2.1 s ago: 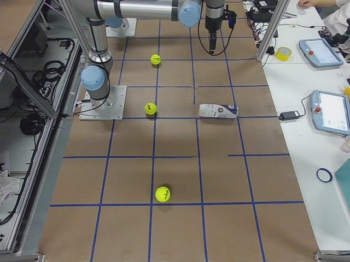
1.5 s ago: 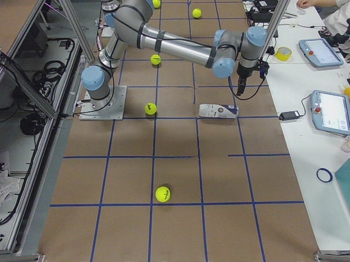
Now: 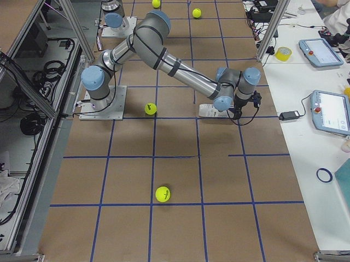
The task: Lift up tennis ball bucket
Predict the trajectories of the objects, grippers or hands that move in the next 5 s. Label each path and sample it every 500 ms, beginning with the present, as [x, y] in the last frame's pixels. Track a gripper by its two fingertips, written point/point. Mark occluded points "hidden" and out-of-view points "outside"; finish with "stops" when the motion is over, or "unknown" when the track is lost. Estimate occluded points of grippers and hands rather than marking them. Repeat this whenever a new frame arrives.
white tennis ball can: [218, 111] [218, 94] [215, 77] [211, 59] [207, 51] [205, 49] [203, 48] stops
robot's left gripper: outside outside outside outside outside outside outside outside outside outside/[194, 1] [198, 16]/[200, 20]
robot's right gripper: [234, 108]/[234, 119] [234, 99]/[235, 109] [228, 64]/[233, 72] [211, 42]/[221, 45] [200, 37]/[209, 36] [196, 37]/[205, 36] [195, 38]/[206, 37] [204, 37]/[217, 37] [211, 40]/[225, 43] [203, 39]/[214, 46] [202, 34]/[209, 43]

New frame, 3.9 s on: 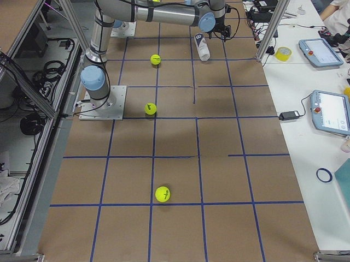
white tennis ball can: [202, 47] [202, 47] [202, 47] [202, 47] [202, 47] [202, 47] [203, 45] [206, 41] [210, 35] [215, 29] [212, 29]
robot's left gripper: outside outside [198, 13]/[199, 17] [201, 23]/[203, 26] [202, 32]/[204, 33] [201, 37]/[204, 37] [201, 39]/[205, 39] [208, 35]/[209, 35] [218, 25]/[218, 25] [219, 20]/[219, 20] [215, 24]/[215, 25]
robot's right gripper: [211, 39]/[225, 42] [205, 40]/[216, 47] [202, 34]/[210, 43] [198, 34]/[201, 45] [197, 33]/[199, 44] [194, 33]/[194, 44] stops

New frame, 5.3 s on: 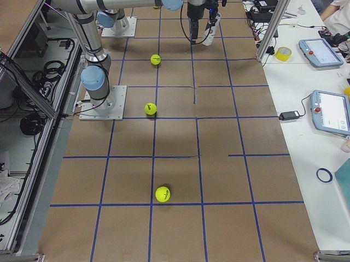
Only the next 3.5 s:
robot's left gripper: [215, 26]/[215, 26] [215, 26]/[215, 27] [215, 28]/[215, 29] [215, 27]/[215, 30] [214, 17]/[213, 25] [208, 0]/[207, 8] outside outside

